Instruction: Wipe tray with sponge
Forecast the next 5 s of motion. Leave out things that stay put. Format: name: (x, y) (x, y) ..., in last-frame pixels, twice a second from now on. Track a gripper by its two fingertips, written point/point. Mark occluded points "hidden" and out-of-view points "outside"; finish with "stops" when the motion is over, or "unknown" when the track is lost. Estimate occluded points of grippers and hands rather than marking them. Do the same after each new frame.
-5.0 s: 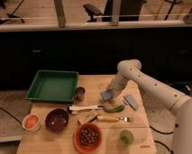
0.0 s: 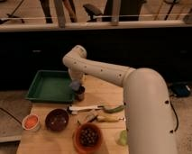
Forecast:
blue sponge: (75, 86) (74, 86) (73, 86) (72, 86) (70, 86) (66, 84) (63, 85) (61, 87) (61, 89) (61, 91) (62, 92)
robot's right gripper: (76, 82)/(75, 82) (75, 83)/(74, 82) (74, 83)/(72, 83) (73, 83)/(72, 83) (71, 81)/(70, 81) (67, 81)/(65, 81) (62, 82)/(61, 82) (59, 85)/(58, 84) (59, 86)/(58, 86) (61, 88)/(59, 88) (62, 89)/(61, 89)

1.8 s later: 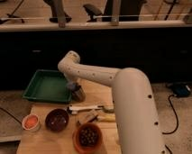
blue sponge: (72, 86) (68, 85) (64, 84) (61, 86) (61, 88) (61, 90) (62, 92) (61, 91) (59, 91) (59, 93) (63, 94)
metal cup: (79, 93) (81, 94) (83, 95) (80, 95) stops
robot's right gripper: (72, 83)/(71, 82) (68, 80)/(67, 80) (64, 82)/(62, 81) (60, 84)/(59, 84) (59, 86)/(58, 86) (60, 87)/(59, 87) (62, 90)/(60, 89) (62, 89)/(61, 88) (60, 88)/(59, 88) (58, 91)/(57, 91) (63, 91)/(62, 91)

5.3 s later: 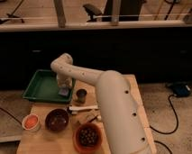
blue sponge: (64, 92) (60, 92) (61, 93) (64, 94) (64, 91) (57, 92) (60, 95) (65, 94) (64, 92) (62, 92) (62, 92)
robot's right gripper: (64, 89)/(63, 89) (60, 90)/(59, 90) (58, 93)/(57, 93) (64, 92)/(63, 92) (63, 89)/(62, 89) (56, 90)/(55, 90) (59, 94)/(58, 94) (65, 92)/(64, 92) (64, 89)/(63, 89) (62, 90)/(60, 90) (61, 90)/(60, 90)

